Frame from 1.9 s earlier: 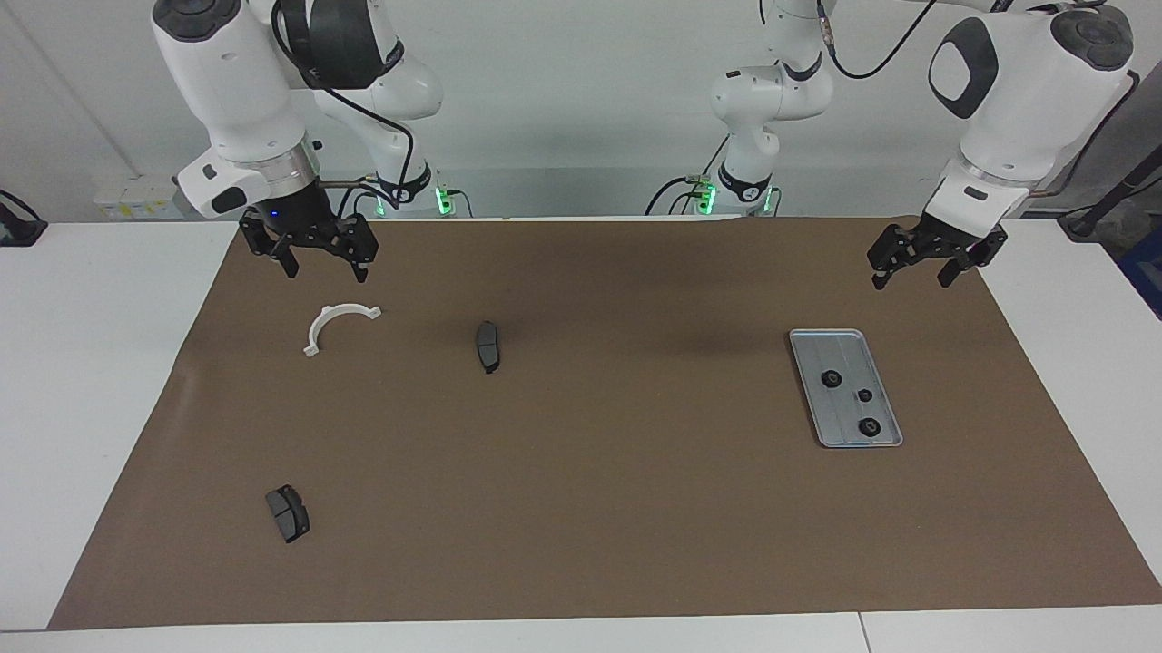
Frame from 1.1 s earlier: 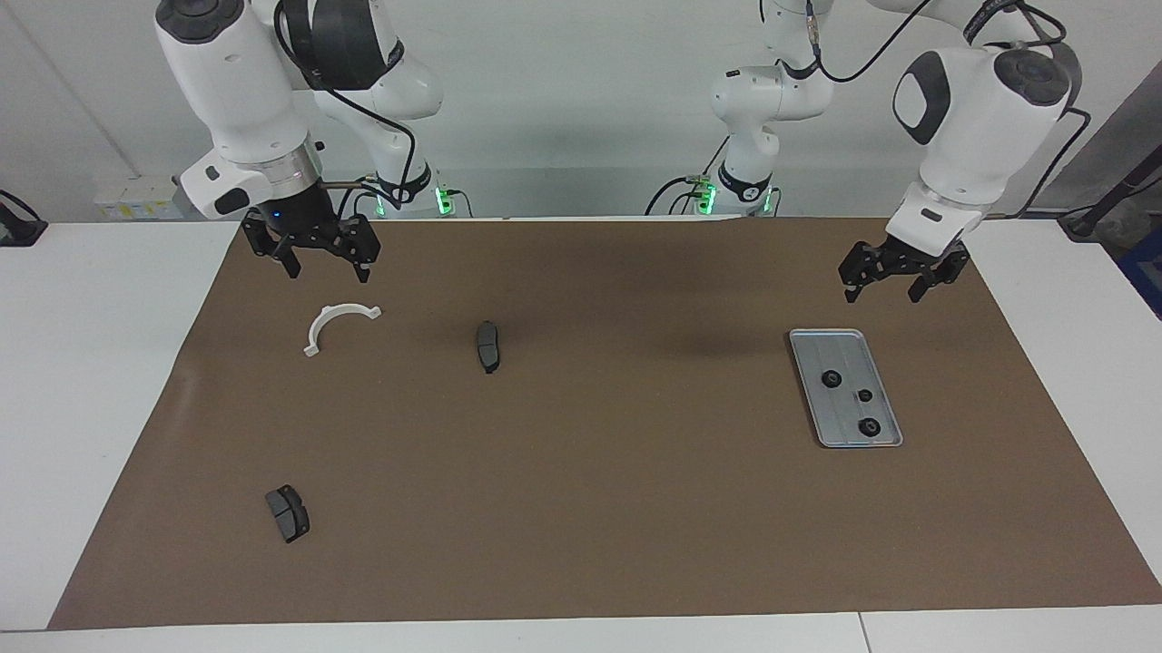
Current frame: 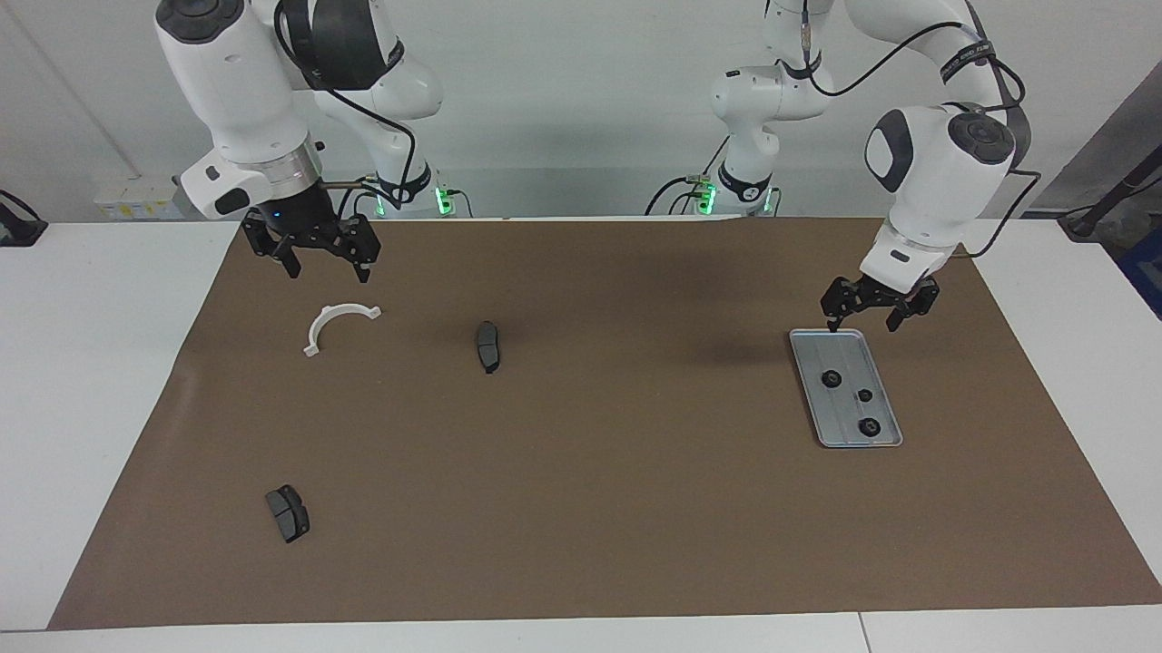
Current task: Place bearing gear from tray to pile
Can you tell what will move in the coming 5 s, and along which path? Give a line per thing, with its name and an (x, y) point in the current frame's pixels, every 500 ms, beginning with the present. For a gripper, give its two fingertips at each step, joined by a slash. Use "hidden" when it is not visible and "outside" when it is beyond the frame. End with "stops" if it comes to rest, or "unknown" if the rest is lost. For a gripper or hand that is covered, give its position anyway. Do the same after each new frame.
black bearing gear: (832, 379) (832, 379) (832, 379) (832, 379) (832, 379) (828, 381) (788, 396) (692, 384) (628, 375) stops
robot's left gripper: (836, 329)/(891, 327) (835, 345)/(888, 342) (835, 371)/(871, 367) (826, 391)/(855, 387) (823, 389)/(847, 385) (828, 390)/(844, 388) (779, 404)/(796, 400) (641, 380)/(659, 378) (614, 378)/(652, 373) (741, 418)/(783, 404) (841, 411)/(888, 405)
robot's right gripper: (297, 273)/(361, 278) (297, 274)/(361, 278) (299, 273)/(363, 278) (300, 274)/(364, 278) (300, 274)/(363, 278) (300, 274)/(364, 278) (301, 274)/(365, 278) (304, 277)/(369, 281) (364, 304)/(426, 307) (461, 342)/(519, 347) (522, 365)/(576, 369)

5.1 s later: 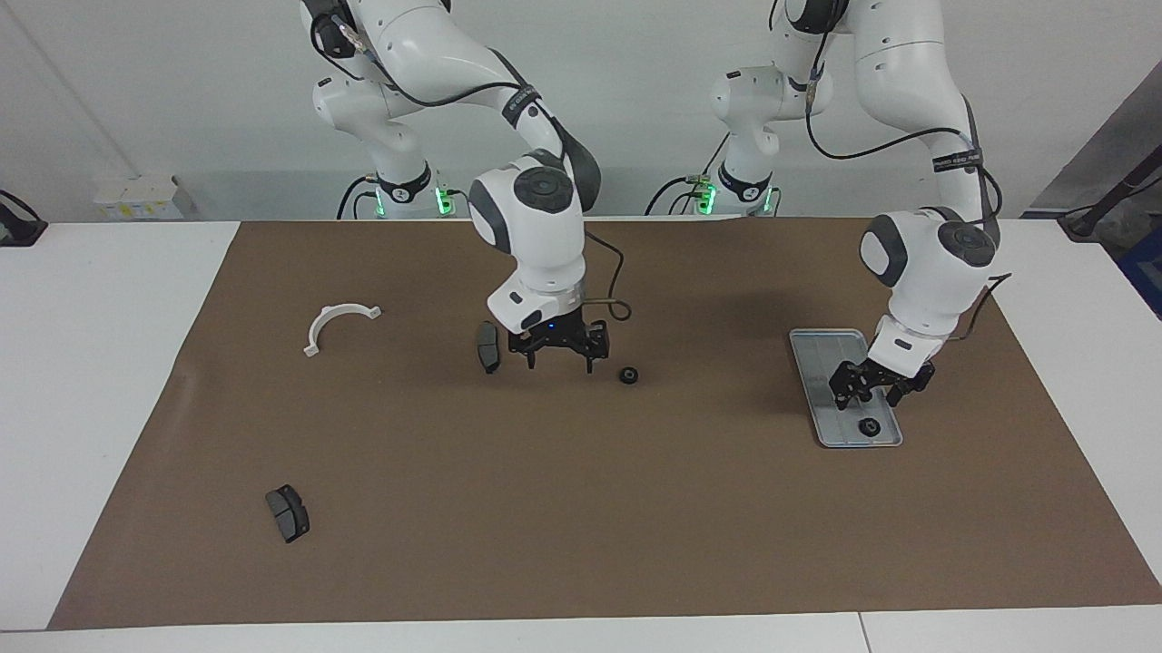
black bearing gear: (628, 375) (628, 375) (628, 375) (628, 375) (628, 375) (622, 378) (541, 389) (463, 386) (416, 386) (337, 390) (327, 400)
small black bearing gear: (864, 394) (864, 394) (864, 394) (860, 398) (829, 405) (725, 402) (668, 395) (642, 402) stops
robot's left gripper: (843, 409)/(890, 404) (844, 396)/(882, 398) (844, 395)/(869, 397) (852, 398)/(865, 399) (806, 409)/(819, 408) (713, 407)/(725, 405) (654, 397)/(666, 395) (618, 386)/(648, 380) (682, 413)/(722, 400) (832, 422)/(873, 412) (861, 418)/(898, 412)
robot's right gripper: (529, 366)/(582, 370) (584, 377)/(634, 382) (608, 376)/(649, 378) (610, 377)/(647, 378) (614, 379)/(641, 380) (615, 384)/(632, 384) (535, 397)/(553, 397) (453, 391)/(472, 391) (380, 390)/(398, 388) (326, 393)/(345, 390) (308, 402)/(336, 398)

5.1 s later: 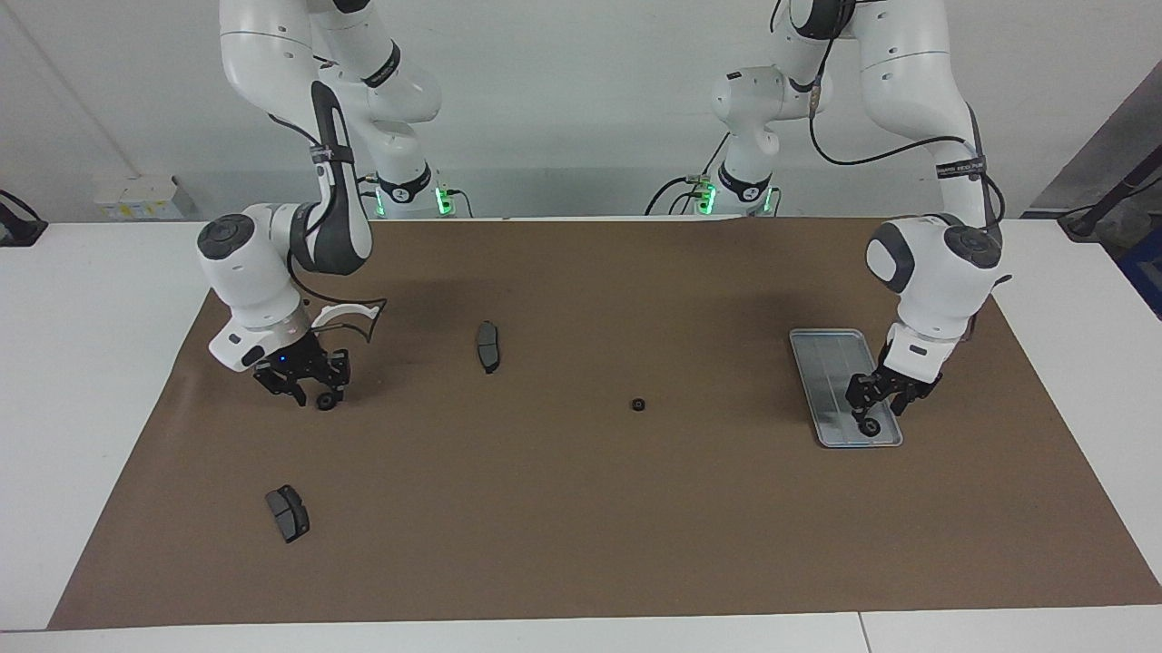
small black bearing gear: (637, 404) (637, 404) (637, 404) (637, 404) (637, 404) (637, 404) (637, 404) (637, 404) (636, 406) (591, 419) (523, 417)
black bearing gear: (870, 426) (870, 426) (871, 428) (874, 434) (842, 441) (782, 439) (779, 441) (807, 448) (822, 452) (772, 445) (693, 429)
robot's left gripper: (861, 420)/(896, 413) (855, 426)/(885, 420) (860, 425)/(877, 423) (868, 431)/(884, 428) (832, 437)/(848, 433) (771, 435)/(786, 431) (767, 438)/(782, 433) (805, 448)/(819, 442) (809, 450)/(823, 444) (703, 434)/(718, 430) (620, 401)/(636, 400)
robot's right gripper: (305, 403)/(338, 398) (374, 398)/(428, 392) (465, 388)/(519, 385) (550, 390)/(599, 393) (589, 403)/(632, 406) (615, 404)/(651, 404) (623, 402)/(655, 403) (625, 404)/(650, 404) (621, 415)/(634, 415) (546, 423)/(559, 424) (445, 397)/(458, 397)

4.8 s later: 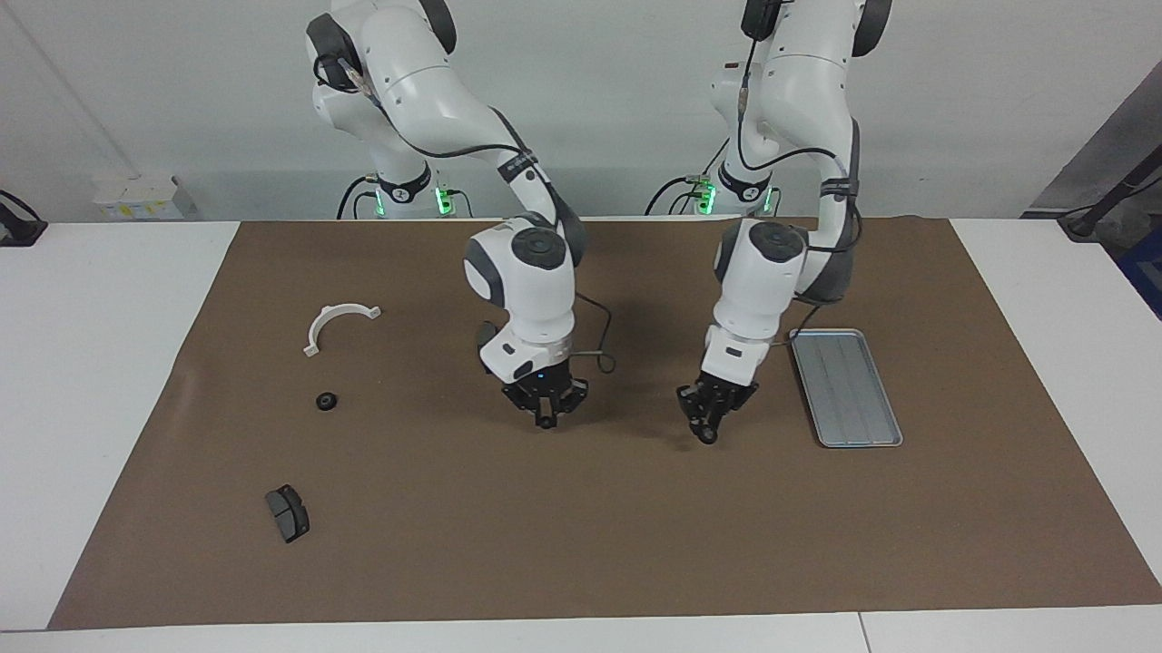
small black bearing gear: (546, 423) (472, 404) (398, 385) (396, 385) (396, 385) (396, 385) (396, 385) (396, 385) (396, 385) (396, 385) hidden
black bearing gear: (706, 435) (663, 417) (620, 398) (619, 397) (619, 397) (619, 397) (619, 397) (619, 397) (618, 397) (589, 408) (500, 421)
robot's left gripper: (633, 409)/(650, 407) (606, 392)/(625, 391) (621, 395)/(670, 389) (785, 352)/(839, 339) (898, 287)/(957, 280) (869, 296)/(926, 292) (853, 295)/(910, 292) stops
robot's right gripper: (470, 405)/(483, 406) (408, 387)/(421, 387) (383, 384)/(405, 384) (388, 386)/(439, 384) (460, 382)/(514, 382) (542, 386)/(595, 392) (583, 399)/(634, 407) (598, 404)/(644, 409) (604, 404)/(631, 406) (591, 412)/(609, 413) (484, 420)/(504, 423)

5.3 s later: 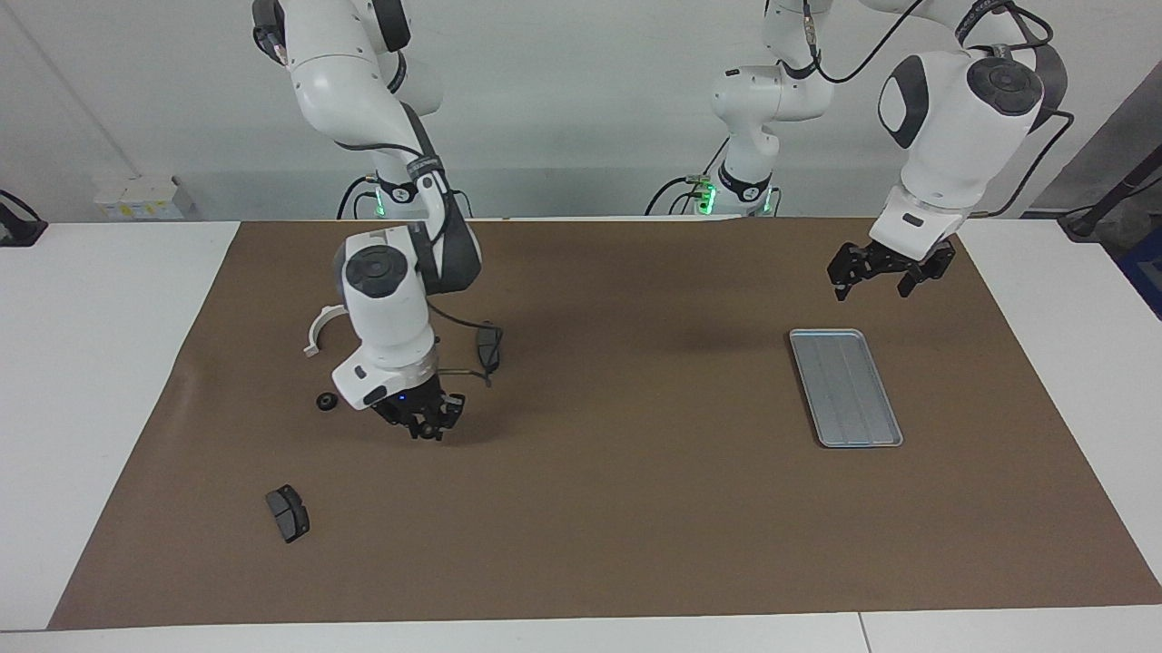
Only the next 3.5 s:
black bearing gear: (427, 430) (376, 442) (367, 443) stops
robot's right gripper: (409, 438)/(430, 439) (360, 447)/(379, 447) (332, 447)/(382, 449) (305, 405)/(366, 407) (299, 331)/(366, 334) (300, 287)/(366, 292) (294, 284)/(360, 288) (291, 271)/(358, 275)

